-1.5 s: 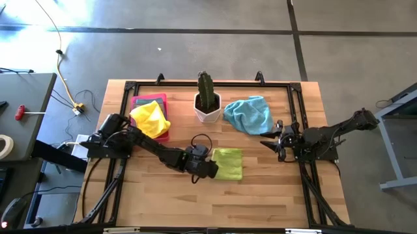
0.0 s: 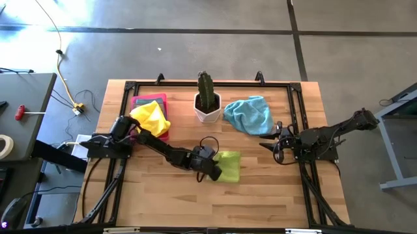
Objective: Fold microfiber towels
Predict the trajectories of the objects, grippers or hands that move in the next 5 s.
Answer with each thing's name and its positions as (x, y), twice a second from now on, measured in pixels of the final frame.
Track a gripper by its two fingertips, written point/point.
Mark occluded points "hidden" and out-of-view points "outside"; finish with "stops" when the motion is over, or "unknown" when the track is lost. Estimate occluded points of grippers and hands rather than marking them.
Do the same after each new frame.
green microfiber towel: (225, 166) (200, 147) (176, 128) (162, 114) (158, 115) (153, 117) (150, 119) stops
robot's left gripper: (217, 163)/(217, 163) (198, 139)/(198, 139) (170, 114)/(170, 114) (159, 104)/(160, 104) (147, 107)/(147, 107) (142, 113)/(142, 114) (144, 113)/(145, 115) (144, 104)/(152, 110) (157, 115)/(165, 121) (157, 117)/(165, 123) (144, 110)/(152, 115)

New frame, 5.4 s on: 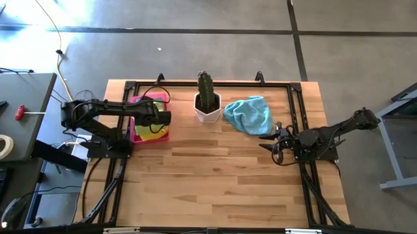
light blue microfiber towel: (250, 115) (250, 115) (250, 115) (250, 115) (249, 115) (249, 115) (249, 115) (248, 116) (244, 131) stops
robot's left gripper: (134, 109)/(142, 112) (159, 110)/(167, 113) (199, 140)/(203, 148) (204, 149)/(207, 157) (207, 148)/(209, 156) (207, 141)/(210, 149) (207, 140)/(210, 148) (207, 140)/(210, 148) (208, 146)/(211, 154) (208, 151)/(210, 158) (208, 150)/(210, 158)
robot's right gripper: (259, 144)/(259, 138) (259, 144)/(259, 138) (259, 144)/(259, 138) (259, 142)/(259, 136) (262, 130)/(262, 125) (259, 122)/(262, 118) (257, 123)/(261, 120) (257, 130)/(261, 126) (241, 157)/(243, 153) (239, 163)/(240, 157) (244, 161)/(245, 154)

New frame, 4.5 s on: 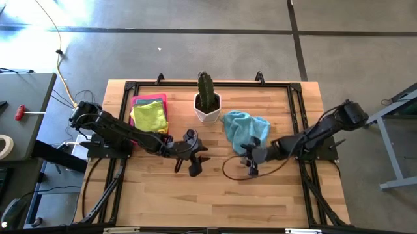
light blue microfiber towel: (246, 132) (246, 132) (246, 132) (241, 138) (235, 143) (231, 144) (230, 144) (228, 143) (227, 144) (214, 170) (211, 175)
robot's left gripper: (208, 151)/(210, 158) (208, 150)/(210, 158) (208, 150)/(210, 158) (211, 148)/(211, 157) (228, 151)/(228, 160) (227, 142)/(229, 151) (221, 142)/(223, 150) (212, 145)/(215, 152) (213, 153)/(214, 153) (200, 179)/(200, 179) (197, 168)/(197, 168)
robot's right gripper: (239, 163)/(240, 157) (244, 161)/(245, 154) (246, 156)/(246, 152) (242, 159)/(242, 159) (234, 154)/(234, 154) (233, 149)/(233, 149) (231, 143)/(231, 143) (228, 142)/(228, 142) (230, 146)/(230, 145) (227, 175)/(226, 168) (214, 179)/(215, 172)

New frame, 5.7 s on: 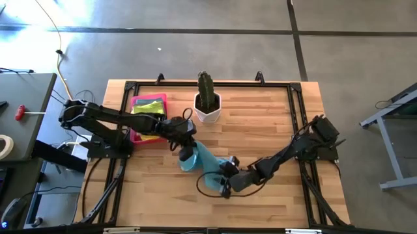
light blue microfiber towel: (207, 165) (207, 159) (207, 155) (207, 155) (208, 155) (208, 155) (208, 155) (208, 155) (208, 153) (207, 155) (206, 161)
robot's left gripper: (199, 146)/(199, 146) (187, 151)/(187, 151) (183, 149)/(183, 149) (184, 149)/(184, 149) (184, 149)/(184, 149) (184, 150)/(184, 150) (184, 150)/(184, 150) (184, 150)/(184, 150) (184, 150)/(184, 150) (182, 154)/(182, 154) (181, 168)/(181, 168)
robot's right gripper: (213, 180)/(215, 175) (213, 152)/(215, 146) (221, 180)/(221, 174) (220, 174)/(221, 168) (217, 176)/(218, 170) (213, 180)/(214, 174) (213, 182)/(216, 172) (221, 169)/(226, 162) (232, 163)/(234, 159) (236, 163)/(237, 162) (239, 170)/(239, 170)

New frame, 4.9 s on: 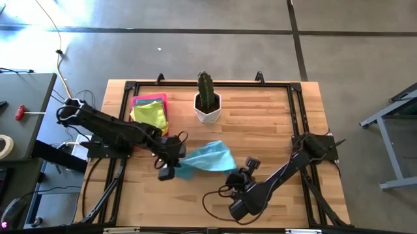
light blue microfiber towel: (206, 160) (205, 168) (212, 149) (216, 149) (216, 172) (215, 168) (214, 165) (213, 162) (212, 160) stops
robot's left gripper: (181, 166)/(181, 166) (178, 155)/(178, 155) (183, 118)/(183, 118) (183, 170)/(183, 170) (182, 194)/(182, 194) (185, 169)/(185, 169) (182, 155)/(182, 155) (181, 153)/(181, 153) (182, 144)/(182, 144) (181, 143)/(181, 146) (178, 147)/(176, 152)
robot's right gripper: (237, 167)/(237, 167) (248, 164)/(248, 164) (253, 126)/(253, 126) (242, 179)/(242, 179) (244, 193)/(244, 193) (241, 164)/(241, 164) (237, 156)/(237, 156) (237, 155)/(237, 155) (238, 149)/(238, 149) (237, 149)/(237, 145) (243, 154)/(244, 151)

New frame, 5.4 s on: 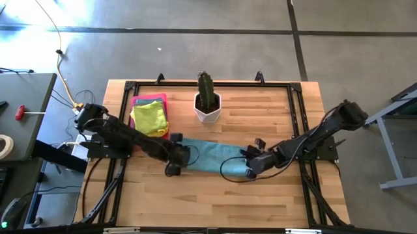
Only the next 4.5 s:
light blue microfiber towel: (214, 157) (214, 162) (214, 165) (214, 165) (214, 166) (214, 166) (228, 166) (232, 167) (226, 169) (222, 170)
robot's left gripper: (183, 154)/(183, 157) (180, 173)/(180, 175) (186, 181)/(186, 183) (182, 176)/(182, 179) (182, 176)/(182, 179) (182, 176)/(182, 179) (179, 181)/(179, 184) (177, 184)/(177, 187) (177, 185)/(176, 188) (175, 187)/(175, 189)
robot's right gripper: (241, 160)/(242, 157) (245, 163)/(246, 161) (250, 159)/(254, 154) (245, 155)/(250, 151) (238, 163)/(243, 159) (241, 160)/(241, 160) (252, 162)/(252, 162) (259, 155)/(259, 155) (236, 163)/(236, 163) (221, 165)/(222, 165)

